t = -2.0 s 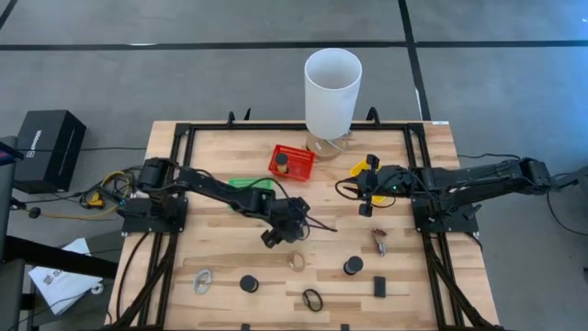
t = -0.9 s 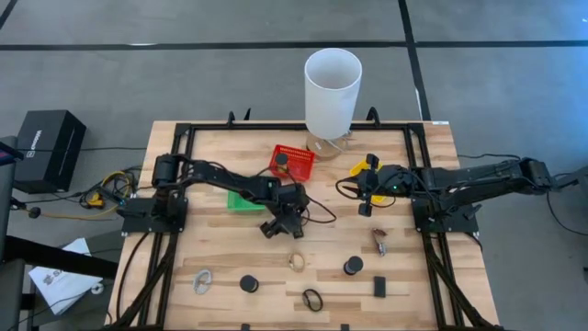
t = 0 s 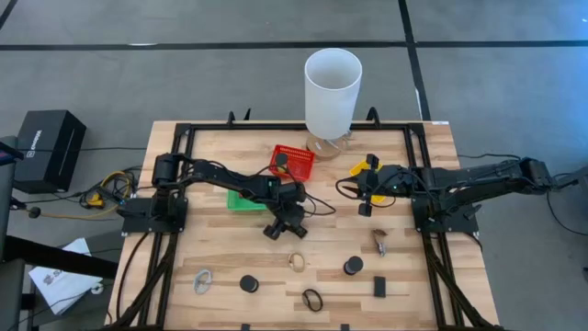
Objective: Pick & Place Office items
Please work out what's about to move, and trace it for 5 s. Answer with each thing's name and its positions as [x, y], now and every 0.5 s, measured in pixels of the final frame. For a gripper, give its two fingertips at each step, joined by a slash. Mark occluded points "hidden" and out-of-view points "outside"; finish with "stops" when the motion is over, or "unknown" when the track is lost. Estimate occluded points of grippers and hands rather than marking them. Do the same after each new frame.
robot's left gripper: [296, 224]/[291, 232] [296, 224]/[291, 232] [290, 209]/[286, 217] [259, 184]/[259, 194] [242, 198]/[243, 207] [242, 199]/[243, 209] [239, 199]/[240, 208] [237, 198]/[238, 207] [238, 198]/[238, 207] [238, 194]/[240, 209] [248, 186]/[250, 201]

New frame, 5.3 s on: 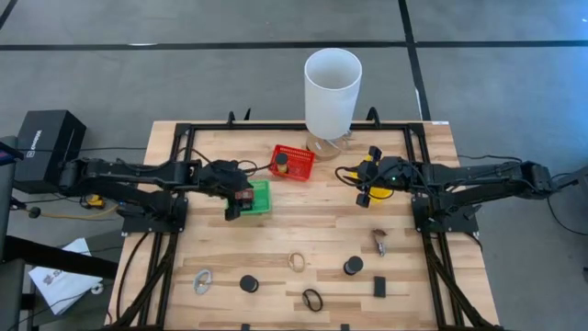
robot's left gripper: [253, 189]/[254, 203] [258, 209]/[255, 223] [261, 230]/[255, 246] [261, 274]/[250, 289] [264, 277]/[254, 295] [260, 283]/[249, 301] [258, 278]/[248, 295] [259, 275]/[250, 293] stops

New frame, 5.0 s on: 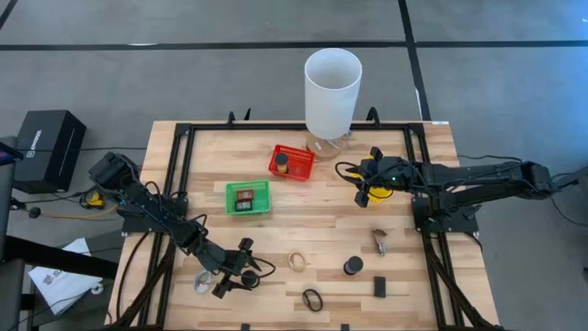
small jar with black lid: [250, 279] [251, 278] [253, 275] [260, 264] [268, 249] [282, 219] [296, 189] [297, 167] stops
robot's left gripper: [261, 273]/[251, 290] [261, 273]/[252, 290] [262, 271]/[255, 285] [267, 264]/[261, 278] [277, 245]/[272, 258] [287, 222]/[284, 235] [301, 183]/[299, 197] [303, 152]/[303, 164] [299, 149]/[300, 160] stops
robot's right gripper: [343, 176]/[345, 171] [343, 176]/[345, 171] [343, 176]/[345, 171] [343, 176]/[345, 171] [343, 176]/[345, 171] [343, 176]/[345, 171] [343, 176]/[345, 170] [341, 177]/[343, 172] [332, 181]/[334, 176] stops

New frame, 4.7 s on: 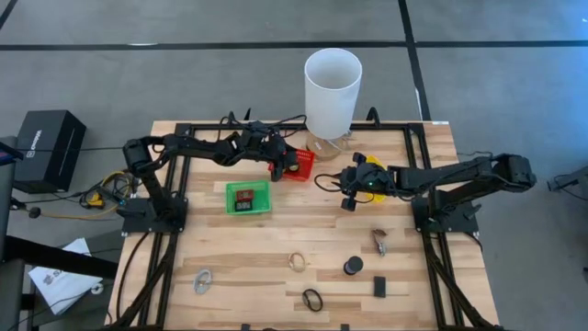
robot's left gripper: [297, 153]/[298, 164] [297, 152]/[298, 164] [297, 151]/[298, 164] [301, 148]/[302, 162] [303, 161]/[302, 174] [304, 165]/[302, 178] stops
robot's right gripper: [331, 182]/[333, 177] [331, 182]/[333, 177] [331, 182]/[333, 177] [331, 182]/[333, 177] [327, 180]/[329, 175] [336, 194]/[338, 188] [366, 223]/[374, 214] [373, 240]/[381, 230] [374, 238]/[378, 233] [373, 226]/[374, 226] [372, 180]/[373, 179]

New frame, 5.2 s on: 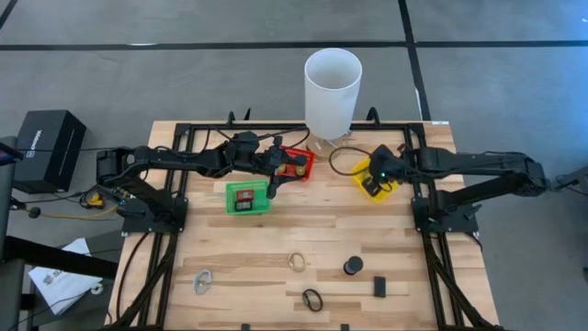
robot's left gripper: [303, 166]/[302, 178] [303, 167]/[302, 178] [303, 167]/[302, 178] [303, 167]/[302, 178] [303, 167]/[302, 178] [302, 169]/[302, 180] [303, 188]/[301, 200] [304, 204]/[300, 216] stops
robot's right gripper: [374, 168]/[374, 168] [370, 177]/[370, 177] [370, 185]/[372, 183] [369, 187]/[374, 180] [365, 185]/[370, 174] [348, 207]/[344, 195] [338, 190]/[336, 179] [329, 178]/[329, 169] [338, 189]/[340, 181] [370, 215]/[375, 209] [391, 260]/[401, 256]

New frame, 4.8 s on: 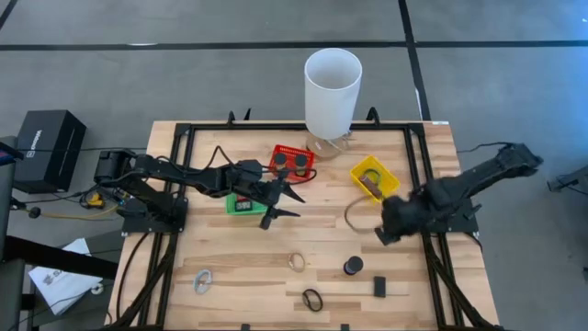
robot's left gripper: [304, 204]/[300, 216] [309, 192]/[305, 205] [312, 172]/[310, 186] stops
robot's right gripper: [388, 241]/[397, 237] [380, 287]/[391, 286] [372, 296]/[383, 295] [379, 290]/[390, 290] [377, 290]/[388, 290] [375, 287]/[386, 287] [373, 286]/[384, 286] [373, 291]/[384, 290] [374, 289]/[385, 289] stops

